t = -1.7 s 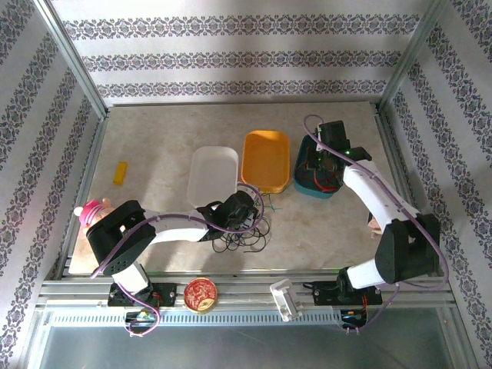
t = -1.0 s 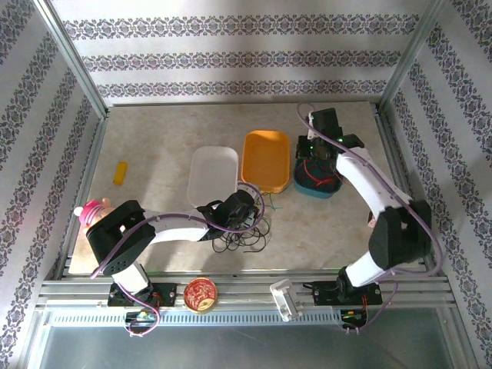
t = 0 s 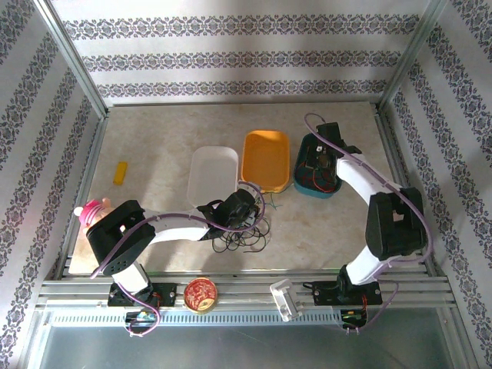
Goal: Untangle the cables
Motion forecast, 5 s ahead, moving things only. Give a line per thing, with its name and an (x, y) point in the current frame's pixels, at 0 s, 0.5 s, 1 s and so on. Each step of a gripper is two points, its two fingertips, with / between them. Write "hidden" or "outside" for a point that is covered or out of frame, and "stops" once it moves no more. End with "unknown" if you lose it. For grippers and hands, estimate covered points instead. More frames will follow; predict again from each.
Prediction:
green cable: (271, 198) (273, 196) (274, 194) (274, 194) (271, 198) (271, 198) (271, 198) (276, 197) (281, 201) (286, 206) (286, 208)
robot's right gripper: (315, 161)/(315, 161) (309, 162)/(315, 164) (322, 135)/(335, 141) (274, 200)/(286, 201) (268, 197)/(277, 197) (264, 192)/(272, 192) (264, 201)/(273, 201) (285, 196)/(285, 196) (300, 203)/(300, 203) (306, 201)/(315, 206) (279, 192)/(289, 193)

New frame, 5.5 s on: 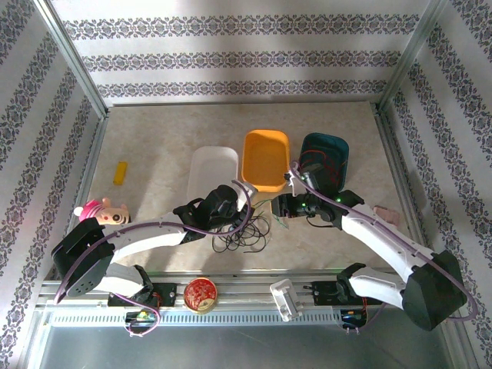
green cable: (267, 211) (267, 209) (264, 202) (264, 191) (263, 194) (270, 194) (272, 187) (273, 178) (272, 170) (274, 171) (272, 164)
green cable: (283, 208) (279, 203) (277, 196) (280, 185) (278, 191) (287, 188) (290, 182) (292, 174) (294, 167) stops
robot's left gripper: (253, 208)/(253, 208) (254, 207)/(254, 207) (250, 199)/(250, 199) (244, 194)/(244, 194) (248, 197)/(248, 197) (247, 196)/(247, 196) (251, 185)/(251, 185) (252, 180)/(252, 180) (255, 175)/(255, 175) (259, 176)/(259, 176) (253, 173)/(253, 173)
robot's right gripper: (272, 206)/(281, 206) (269, 203)/(278, 203) (270, 199)/(279, 199) (296, 199)/(304, 202) (274, 200)/(282, 200) (285, 192)/(295, 194) (311, 190)/(317, 202) (292, 180)/(296, 193) (289, 181)/(295, 191) (283, 193)/(293, 199) (290, 191)/(290, 191)

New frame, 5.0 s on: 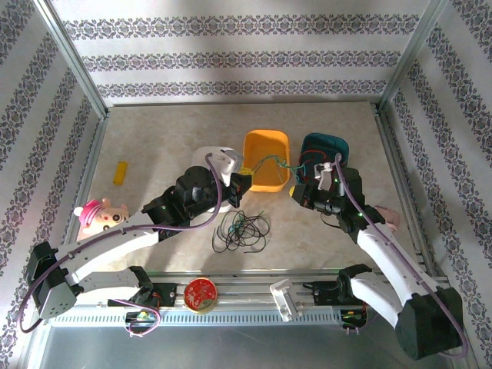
green cable: (272, 164) (269, 158) (266, 152) (245, 145) (206, 142) (201, 148) (214, 154) (242, 150) (262, 149) (266, 151) (267, 151)
green cable: (298, 169) (296, 167) (295, 165) (305, 162) (307, 156) (274, 150) (261, 149) (258, 151) stops
robot's left gripper: (253, 173)/(253, 173) (253, 179)/(253, 179) (246, 166)/(246, 166) (237, 155)/(237, 155) (177, 155)/(177, 155) (183, 165)/(183, 165) (192, 170)/(192, 170) (221, 160)/(221, 160) (248, 150)/(256, 148) (234, 157)/(258, 156) (189, 213)/(209, 213)
robot's right gripper: (290, 191)/(290, 191) (288, 180)/(288, 180) (273, 194)/(273, 194) (312, 184)/(312, 184) (320, 181)/(320, 181) (277, 166)/(277, 166) (269, 161)/(277, 168) (294, 143)/(304, 149) (308, 161)/(318, 167) (278, 189)/(289, 190) (242, 228)/(251, 223)

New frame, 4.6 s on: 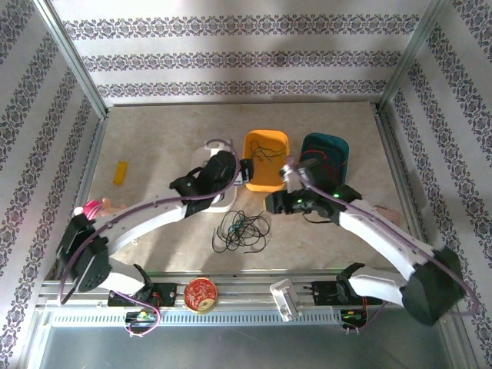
green cable: (240, 226) (240, 226) (240, 226) (249, 223) (259, 219) (278, 209) (285, 208) (288, 205) (294, 201) (300, 207) (291, 216)
long black cable: (241, 232) (241, 232) (241, 232) (249, 229) (257, 226) (274, 215) (283, 217) (284, 217) (275, 213) (277, 217) (274, 222)
short black cable: (244, 231) (244, 231) (244, 231) (251, 229) (259, 226) (276, 215) (286, 217) (286, 217) (278, 214) (279, 221) (278, 226)
robot's left gripper: (223, 163)/(247, 163) (189, 216)/(210, 216) (194, 223)/(215, 227) (205, 220)/(225, 227) (235, 221)/(247, 229) (241, 221)/(241, 221) (249, 212)/(262, 222) (276, 210)/(283, 216) (265, 208)/(265, 208) (263, 208)/(263, 208) (247, 210)/(257, 217)
robot's right gripper: (266, 204)/(277, 202) (241, 226)/(249, 221) (235, 222)/(243, 218) (244, 220)/(244, 220) (254, 213)/(254, 213) (280, 199)/(280, 199) (288, 200)/(288, 200) (285, 198)/(285, 198) (307, 193)/(307, 193) (321, 203)/(321, 203) (309, 205)/(309, 205)

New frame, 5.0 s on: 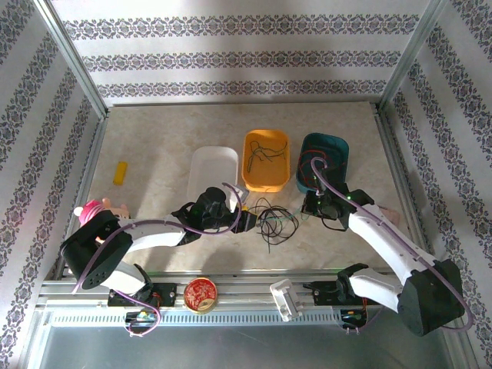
green cable: (291, 216) (294, 216) (296, 181) (276, 162) (269, 163) stops
long black cable: (274, 222) (274, 222) (271, 222) (271, 222) (271, 222) (270, 223) (269, 224) (268, 225) (263, 221) (259, 221) (256, 218)
short black cable: (278, 226) (278, 226) (278, 226) (278, 226) (278, 226) (277, 227) (275, 228) (274, 229) (269, 222) (281, 205) (291, 178)
robot's left gripper: (247, 210)/(257, 217) (256, 210)/(267, 218) (242, 202)/(255, 209) (219, 189)/(236, 193) (242, 195)/(258, 203) (264, 208)/(273, 216) (263, 217)/(263, 217) (260, 220)/(260, 220) (253, 217)/(253, 217) (249, 219)/(249, 219) (242, 218)/(253, 226)
robot's right gripper: (309, 205)/(309, 205) (323, 204)/(323, 204) (330, 175)/(330, 175) (284, 145)/(287, 145) (274, 141)/(291, 142) (288, 180)/(303, 181) (277, 212)/(291, 213) (269, 218)/(282, 218) (282, 206)/(282, 206) (321, 173)/(321, 173) (325, 114)/(325, 114)

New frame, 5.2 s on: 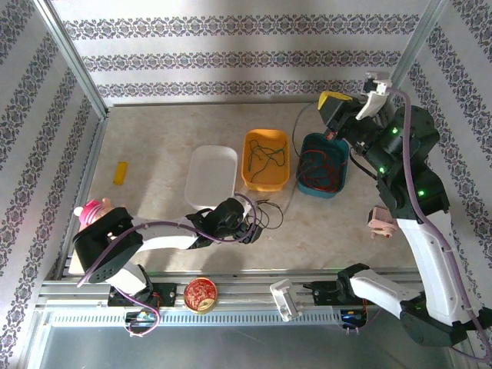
long black cable: (256, 216) (256, 216) (256, 216) (256, 216) (256, 216) (256, 216) (256, 216) (256, 216) (256, 216) (258, 213) (269, 207)
short black cable: (294, 164) (276, 175) (271, 188) (242, 178) (214, 168) (207, 172) (214, 185) stops
robot's left gripper: (242, 216)/(258, 228) (267, 176)/(285, 194) (279, 176)/(279, 176) (252, 140)/(253, 140) (213, 131)/(213, 132) (211, 169)/(218, 172) (195, 160)/(219, 166) (244, 205)/(258, 215) (255, 203)/(265, 210) (266, 204)/(266, 204) (269, 190)/(269, 190)
robot's right gripper: (322, 95)/(322, 95) (286, 121)/(286, 121) (272, 135)/(272, 135) (274, 140)/(289, 140) (293, 141)/(310, 144) (292, 146)/(309, 149) (290, 150)/(307, 153) (286, 178)/(302, 182) (285, 185)/(300, 188) (285, 189)/(300, 192) (283, 200)/(297, 202)

